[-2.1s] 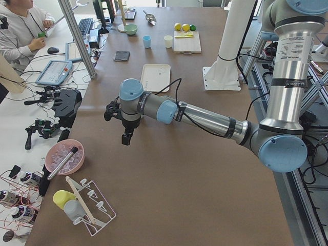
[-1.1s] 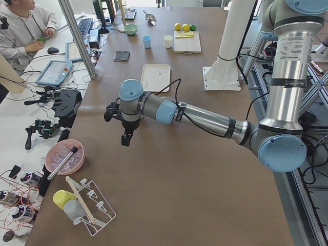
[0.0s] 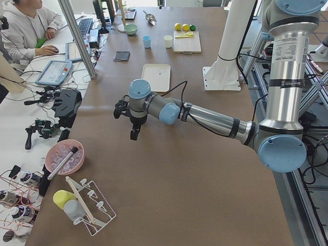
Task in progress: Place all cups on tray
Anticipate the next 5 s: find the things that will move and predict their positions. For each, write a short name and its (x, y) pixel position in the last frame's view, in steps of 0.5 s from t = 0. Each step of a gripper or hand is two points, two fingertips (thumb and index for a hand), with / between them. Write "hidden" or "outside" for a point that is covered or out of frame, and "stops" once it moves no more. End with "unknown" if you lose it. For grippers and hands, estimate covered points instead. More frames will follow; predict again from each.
pink cup: hidden hidden (167, 112) (166, 111) (166, 106) (165, 101) (162, 92) (158, 81) (160, 82) stops
cream cup: (168, 42) (168, 42) (168, 42) (168, 42) (168, 42) (168, 42) (167, 42) (166, 43) hidden hidden (161, 63)
robot's left gripper: (135, 139)/(140, 125) (148, 124)/(151, 112) (158, 121)/(161, 110) (164, 120)/(167, 110) (166, 116)/(167, 114) (165, 109)/(165, 109) (161, 92)/(161, 92) (159, 85)/(159, 85) (161, 86)/(161, 86) (161, 87)/(161, 84) (146, 95)/(149, 86)
robot's right gripper: (161, 10)/(159, 8) (162, 15)/(161, 13) (165, 25)/(164, 22) (166, 30)/(165, 27) (166, 34)/(165, 31) (166, 39)/(166, 35) (167, 39)/(166, 38) (165, 40)/(165, 40) (162, 48)/(162, 48) (163, 56)/(163, 56) (162, 58)/(163, 57)

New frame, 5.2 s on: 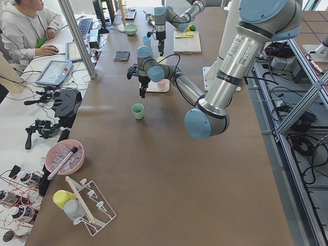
green cup: (138, 111) (138, 111) (137, 110) (136, 107) (138, 92) (142, 86) (146, 84) hidden hidden hidden hidden
blue cup: (147, 42) (147, 42) (147, 42) (147, 42) (147, 42) (147, 42) (147, 43) (147, 48) (148, 56) (148, 64) (148, 66)
human hand on the left: (53, 47)/(58, 49) (53, 47)/(58, 49) (46, 34)/(51, 34) (35, 12)/(39, 9) (32, 7)/(36, 3) (35, 7)/(39, 4) (39, 9)/(43, 5) (43, 17)/(47, 15) (46, 31)/(50, 30) (48, 44)/(53, 45) (50, 48)/(55, 49)
robot's left gripper: (140, 101)/(144, 92) (133, 115)/(137, 107) (130, 120)/(134, 113) (134, 111)/(134, 111) (136, 95)/(136, 94) (143, 88)/(143, 87) (147, 86)/(147, 86) (143, 88)/(144, 82) (137, 97)/(140, 87) (137, 100)/(140, 90) (138, 107)/(141, 96)
robot's right gripper: (161, 56)/(162, 54) (155, 45)/(157, 42) (153, 41)/(155, 38) (149, 34)/(149, 30) (146, 35)/(146, 30) (148, 39)/(149, 36) (149, 40)/(149, 40) (148, 50)/(148, 49) (150, 59)/(150, 59) (150, 61)/(151, 59) (147, 44)/(149, 40)

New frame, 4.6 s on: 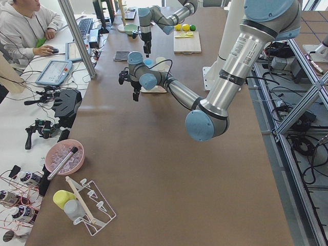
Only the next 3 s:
robot's left gripper: (137, 101)/(140, 90) (137, 111)/(141, 100) (131, 133)/(138, 121) (137, 156)/(145, 142) (139, 161)/(148, 146) stops
robot's right gripper: (149, 59)/(150, 56) (147, 39)/(149, 35) (149, 24)/(149, 20) (155, 13)/(154, 9) (159, 11)/(157, 7) stops

